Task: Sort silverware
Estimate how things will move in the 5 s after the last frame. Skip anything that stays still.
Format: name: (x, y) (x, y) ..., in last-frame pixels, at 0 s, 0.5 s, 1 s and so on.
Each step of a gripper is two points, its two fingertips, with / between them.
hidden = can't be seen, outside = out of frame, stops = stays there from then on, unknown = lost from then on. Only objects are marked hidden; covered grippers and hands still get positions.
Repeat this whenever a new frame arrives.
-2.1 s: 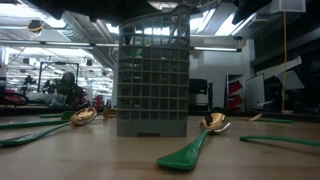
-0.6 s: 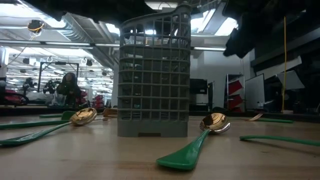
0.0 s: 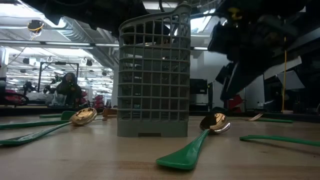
gray cutlery basket: (154, 74) (154, 74) (154, 74) (153, 74) (149, 74) stops
green-handled gold spoon: (198, 140) (203, 139) (222, 138) (228, 143) (218, 122) (220, 68) (210, 19) hidden (164, 34) (161, 64) (160, 83)
robot's left gripper: (166, 37)/(168, 33) (166, 38)/(168, 33) (166, 38)/(168, 33) (166, 30)/(168, 25) outside (120, 6)/outside (103, 35)/(102, 29) (97, 53)/(98, 48) (98, 54)/(99, 49) (99, 54)/(100, 50) (97, 75)/(103, 73)
robot's right gripper: (226, 95)/(220, 101) (218, 113)/(213, 119) (212, 125)/(210, 127) (202, 112)/(202, 112) (207, 79)/(207, 79) (213, 33)/(213, 33) outside outside (168, 1)/(168, 1) (165, 11)/(164, 11) (173, 14)/(170, 14)

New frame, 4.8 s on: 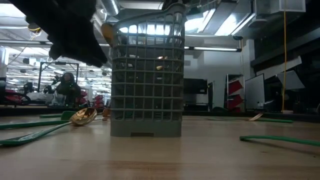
green-handled gold fork: (90, 114) (90, 114) (90, 114) (90, 114) (90, 114) (85, 94) (80, 69) (74, 44) hidden (140, 30) (135, 67)
robot's left gripper: (102, 65)/(107, 62) (98, 81)/(104, 79) (97, 95)/(103, 95) (100, 106)/(106, 106) (103, 116)/(107, 117) (104, 114)/(104, 114) (102, 89)/(102, 89) (111, 40)/(111, 40) outside (165, 14)/(165, 14) (171, 36)/(171, 36)
robot's right gripper: (166, 12)/(163, 12) (191, 2)/(189, 2) outside outside outside outside outside (238, 38)/(236, 41) (234, 56)/(233, 58) stops

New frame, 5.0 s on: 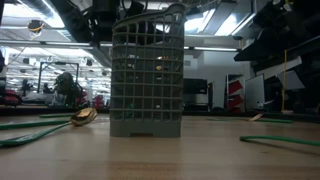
green-handled gold fork: (135, 67) (134, 80) (134, 82) (131, 85) stops
green-handled gold fork: (235, 118) (235, 118) (235, 118) (235, 118) (235, 118) (235, 118) (235, 118) (234, 118) (227, 114) (215, 105) (202, 96)
robot's left gripper: (171, 36)/(171, 36) (173, 44)/(173, 44) (172, 47)/(173, 47) (171, 48)/(173, 46) (156, 34)/(157, 31) (133, 44)/(134, 41) (131, 47)/(132, 44) (131, 48)/(132, 44) (130, 48)/(131, 45) (130, 48)/(131, 45) (120, 60)/(121, 57)
robot's right gripper: (235, 58)/(233, 59) (235, 58)/(233, 59) (235, 58)/(233, 59) (235, 58)/(233, 59) (236, 71)/(237, 73) (251, 97)/(254, 99) (258, 108)/(262, 110) (256, 115)/(261, 116) (256, 117)/(258, 117) (248, 113)/(248, 113) (227, 88)/(227, 88)

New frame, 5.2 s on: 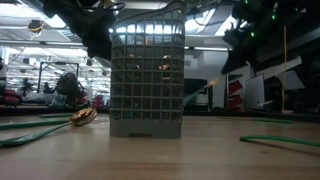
robot's left gripper: (118, 62)/(119, 59) (112, 67)/(112, 65) (93, 86)/(95, 84) (92, 86)/(95, 84) (95, 84)/(97, 82) (95, 84)/(97, 82) (94, 85)/(96, 83) (72, 84)/(74, 78) (40, 65)/(41, 54) (27, 1)/outside outside
robot's right gripper: (221, 73)/(221, 73) (214, 33)/(214, 33) (207, 5)/(207, 5) (187, 13)/(187, 13) (182, 23)/(182, 23) (174, 37)/(174, 36) (175, 37)/(173, 35) (182, 25)/(180, 25) (194, 34)/(191, 34) (195, 35)/(193, 36) (193, 32)/(193, 35)

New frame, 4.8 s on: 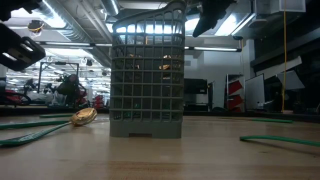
green-handled gold knife: hidden hidden hidden hidden (9, 154) (10, 157) (12, 155) (15, 152) (15, 152) (15, 152) (24, 148)
robot's right gripper: (194, 34)/(194, 36) (188, 28)/(188, 31) stops

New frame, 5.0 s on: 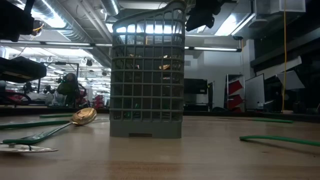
green-handled gold spoon: (57, 128) (63, 127) (69, 127) (74, 125) (74, 125) (74, 125) (75, 125) (81, 124) stops
green-handled gold knife: (24, 148) (31, 145) (37, 143) (47, 141) (46, 141) (44, 142) (47, 143) (48, 145) (50, 153) (63, 153) (83, 151)
robot's left gripper: outside outside outside outside outside outside outside outside outside outside (39, 147)/(38, 147)
robot's right gripper: (186, 26)/(186, 30) (209, 19)/(208, 23) (224, 25)/(221, 29) (213, 54)/(210, 57) (213, 63)/(210, 65) (213, 63)/(210, 65) (213, 63)/(210, 65) (212, 55)/(209, 59) outside/(219, 3) outside/(234, 8) (227, 63)/(211, 69)

